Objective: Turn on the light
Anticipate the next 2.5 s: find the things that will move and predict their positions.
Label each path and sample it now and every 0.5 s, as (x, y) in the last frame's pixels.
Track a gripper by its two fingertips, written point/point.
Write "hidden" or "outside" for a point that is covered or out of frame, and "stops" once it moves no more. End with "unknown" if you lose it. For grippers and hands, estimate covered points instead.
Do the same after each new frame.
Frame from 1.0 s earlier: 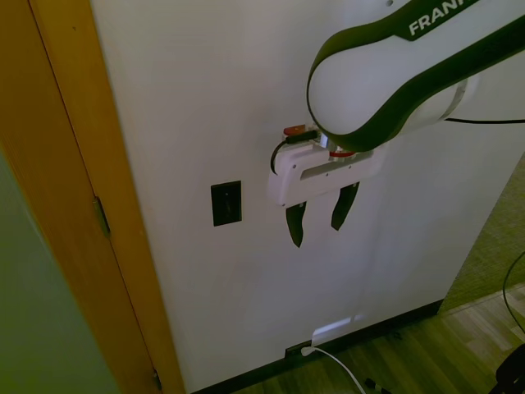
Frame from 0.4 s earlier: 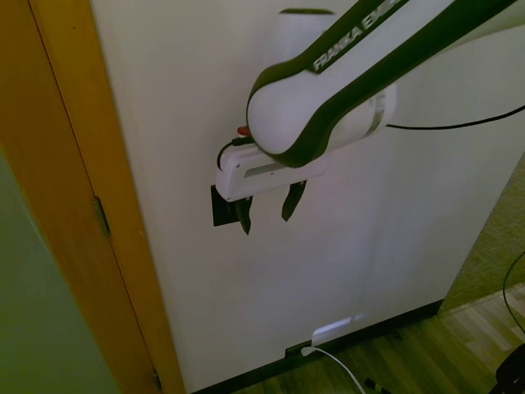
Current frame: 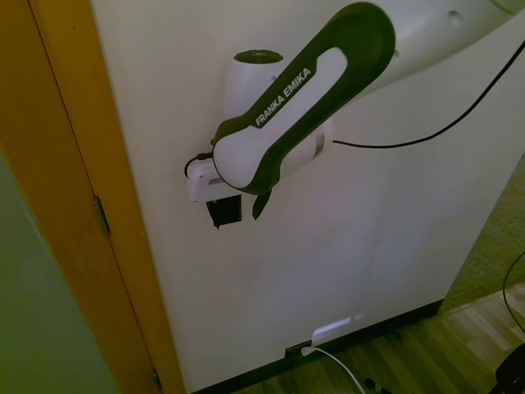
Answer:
robot gripper: (218, 229)/(256, 220) (217, 227)/(253, 217) (212, 224)/(249, 215) (229, 215)/(237, 213) (229, 210)/(231, 209) (227, 208)/(230, 207)

